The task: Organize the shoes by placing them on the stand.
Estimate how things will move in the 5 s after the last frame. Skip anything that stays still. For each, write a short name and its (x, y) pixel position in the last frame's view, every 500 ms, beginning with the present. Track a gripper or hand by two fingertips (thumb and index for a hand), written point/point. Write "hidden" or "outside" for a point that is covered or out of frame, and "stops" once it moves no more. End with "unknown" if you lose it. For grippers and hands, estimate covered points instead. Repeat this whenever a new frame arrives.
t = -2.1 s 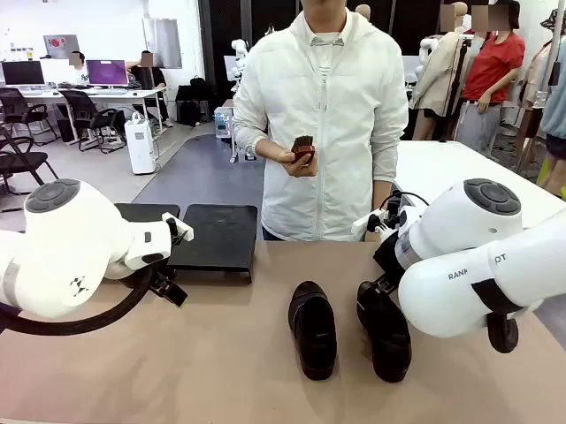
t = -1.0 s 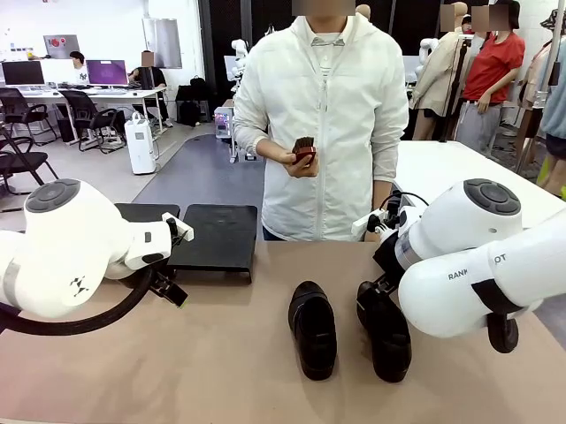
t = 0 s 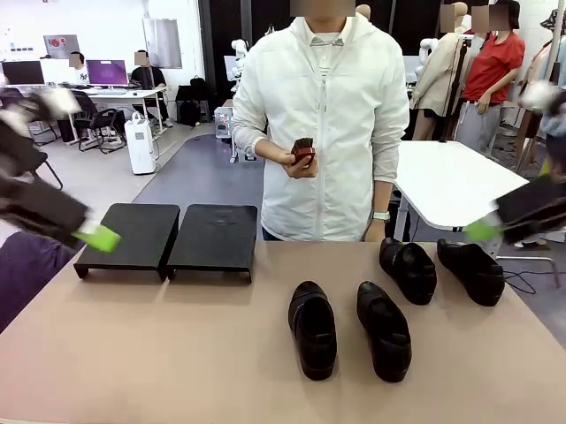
black leather shoe: (313, 329) (313, 329) (313, 329) (314, 322) (315, 309) (311, 232) (309, 208) (306, 201) (304, 194) (309, 192) (312, 192)
red-brown shoe brush: (302, 151) (302, 153) (298, 160) (288, 165) (275, 166) (270, 164) (278, 160) (289, 155) (296, 158) (300, 164) (301, 164)
hand on the left: (294, 158)/(310, 157) (293, 160)/(309, 159) (288, 167)/(304, 168) (278, 170)/(293, 173) (266, 168)/(278, 175) (259, 170)/(273, 172) (269, 161)/(281, 165) (282, 149)/(292, 156) (293, 145)/(303, 153) (298, 148)/(310, 156) (299, 148)/(311, 156)
hand on the right: (364, 245)/(371, 254) (360, 242)/(365, 253) (341, 234)/(340, 252) (328, 252)/(332, 279) (321, 289)/(339, 324) (322, 220)/(333, 252) (319, 194)/(329, 224) (315, 185)/(326, 215) (314, 179)/(324, 208) (319, 178)/(328, 208) (322, 178)/(332, 208)
robot's left gripper: (108, 243)/(80, 241) outside (15, 222)/outside stops
robot's right gripper: (506, 240)/(474, 233) outside outside/(558, 215) outside/(544, 217) outside/(545, 196) outside (527, 235)/(488, 221) (483, 224)/(449, 219) (478, 231)/(445, 227) (449, 260)/(416, 256) (445, 266)/(413, 261)

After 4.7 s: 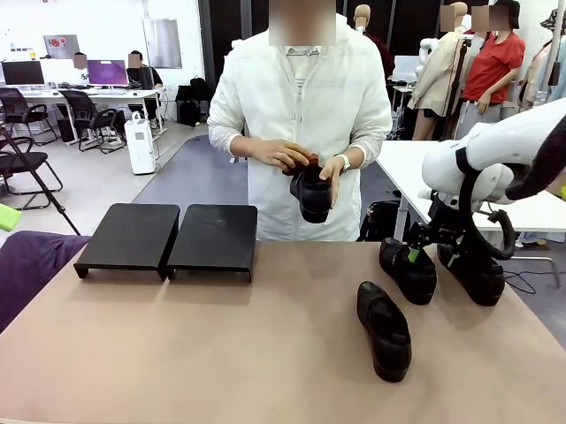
black leather shoe: (312, 193) (312, 192) (311, 192) (308, 191) (306, 189) (307, 196) (309, 222) (312, 285) (317, 324) (318, 329) (318, 329)
black leather shoe: (409, 270) (409, 270) (409, 270) (412, 265) (453, 248) (499, 240) (474, 246) (448, 243) (564, 235) (548, 238) (386, 235)
red-brown shoe brush: (302, 164) (300, 164) (298, 159) (287, 151) (275, 149) (277, 148) (279, 148) (281, 152) (279, 154) (284, 154) (293, 153)
hand on the left: (300, 148)/(311, 156) (299, 148)/(310, 156) (294, 147)/(304, 153) (278, 146)/(291, 152) (267, 149)/(282, 156) (268, 148)/(284, 155) (271, 148)/(286, 155) (272, 151)/(287, 160) (270, 153)/(283, 163) (274, 152)/(289, 162) (285, 153)/(300, 160)
hand on the right: (322, 178)/(332, 208) (321, 178)/(332, 208) (321, 177)/(331, 207) (319, 174)/(329, 204) (316, 172)/(327, 202) (316, 179)/(328, 209) (317, 206)/(329, 239) (321, 273)/(335, 312) (324, 317)/(341, 357) (334, 290)/(348, 323) (333, 234)/(330, 257)
robot's right gripper: (446, 264)/(414, 258) (442, 268)/(413, 263) (432, 269)/(419, 267) (428, 267)/(426, 266) (474, 231)/(473, 230) (541, 239)/(539, 239) (492, 243)/(490, 243) (475, 239)/(474, 238) outside outside (411, 239)/(410, 239)

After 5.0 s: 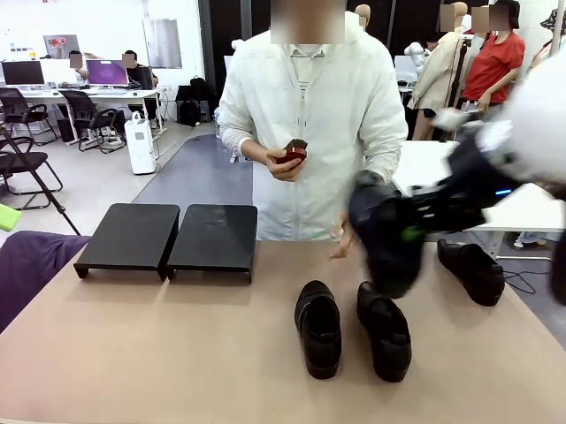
black leather shoe: (386, 330) (386, 330) (386, 330) (386, 330) (386, 330) (386, 326) (384, 305) (379, 233) hidden (326, 175) (324, 175)
black leather shoe: (386, 235) (301, 280) (232, 320) (231, 333) stops
hand on the left: (285, 153)/(300, 160) (281, 154)/(297, 160) (279, 154)/(295, 161) (283, 154)/(298, 160) (287, 155)/(302, 162) (280, 154)/(295, 162) (273, 153)/(289, 161) (271, 152)/(287, 160) (276, 150)/(292, 157) (281, 148)/(297, 153) (278, 147)/(294, 152)
hand on the right: (333, 234)/(330, 257) outside outside outside (385, 261)/(394, 284) (394, 291)/(407, 323) (400, 296)/(416, 335) (395, 220)/(412, 257) outside (339, 161)/(345, 191) (336, 160)/(343, 191)
robot's right gripper: (411, 239)/(410, 239) (272, 288)/(270, 288) (249, 321)/(248, 321) (247, 327)/(238, 325) (268, 300)/(237, 295) (278, 304)/(236, 302) (218, 335)/(174, 345) (238, 302)/(196, 304) (267, 297)/(227, 299) (448, 268)/(419, 253) outside

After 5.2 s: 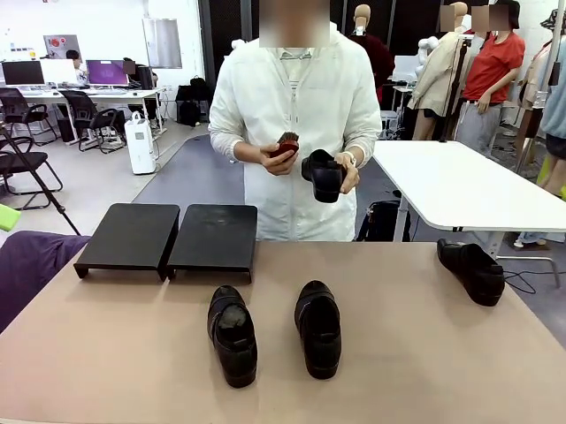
black leather shoe: (324, 175) (325, 176) (333, 179) (345, 182) (356, 181) (363, 179) (361, 177) stops
red-brown shoe brush: (285, 146) (288, 146) (306, 144) (327, 148) (334, 151) (339, 152) (344, 152) (347, 152) (347, 151) (338, 151) (339, 150)
hand on the left: (278, 147)/(294, 152) (281, 146)/(296, 152) (300, 138)/(313, 145) (322, 138)/(333, 143) (331, 139)/(343, 143) (339, 139)/(350, 144) (343, 139)/(355, 143) (346, 138)/(357, 143) (345, 138)/(356, 142) (336, 137)/(348, 142) (339, 137)/(351, 142)
hand on the right: (336, 160)/(342, 192) (339, 161)/(345, 193) (347, 164)/(352, 196) (360, 167)/(365, 201) (370, 166)/(377, 201) (377, 164)/(386, 199) (376, 161)/(385, 197) (372, 161)/(379, 196) (371, 160)/(378, 195) (374, 159)/(383, 195) (375, 158)/(384, 194)
robot's left gripper: (12, 222)/outside (12, 222)/outside (12, 222)/outside (152, 246)/(107, 250) (152, 246)/(107, 250) (200, 241)/(152, 254) (201, 240)/(154, 251) (238, 258)/(196, 274) (260, 298)/(220, 313) (270, 308)/(231, 321) (272, 320)/(230, 331)

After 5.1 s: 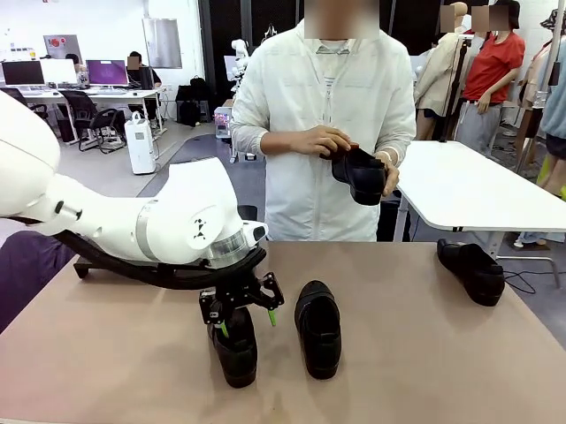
black leather shoe: (233, 336) (233, 336) (233, 336) (232, 331) (203, 313) (179, 300) (166, 256) (164, 199) (170, 183) (172, 189) (177, 190)
robot's left gripper: (273, 322)/(230, 333) (273, 328)/(232, 337) (266, 331)/(244, 335) (253, 334)/(252, 334) (222, 317)/(220, 317) (185, 298)/(183, 297) (189, 290)/(187, 290) (169, 187)/(167, 187) (183, 196)/(181, 195) (186, 195)/(184, 195) (187, 194)/(186, 194)

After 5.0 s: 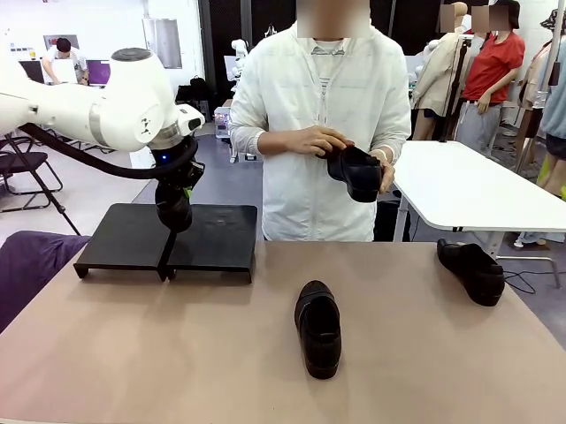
black leather shoe: (356, 172) (354, 171) (353, 170) (351, 170) (348, 169) (345, 169) (347, 169) (347, 168) (342, 167) (343, 166) (348, 164)
black leather shoe: (177, 190) (186, 207) (192, 228) stops
hand on the right: (371, 155)/(382, 191) (369, 154)/(378, 189) (368, 152)/(378, 187) (365, 153)/(374, 187) (363, 153)/(371, 186) (360, 154)/(366, 187) (360, 153)/(367, 186) (362, 151)/(369, 185) (356, 151)/(362, 184) (357, 150)/(363, 183) (362, 148)/(369, 181)
robot's left gripper: (187, 194)/(186, 194) (195, 210)/(193, 210) (202, 217)/(195, 216) (212, 210)/(188, 208) (194, 228)/(162, 224) (128, 242)/(106, 259) (111, 236)/(94, 256) (116, 238)/(97, 257) stops
robot's right gripper: outside outside outside outside outside outside outside outside outside (520, 243)/(491, 229) (513, 230)/(482, 225)

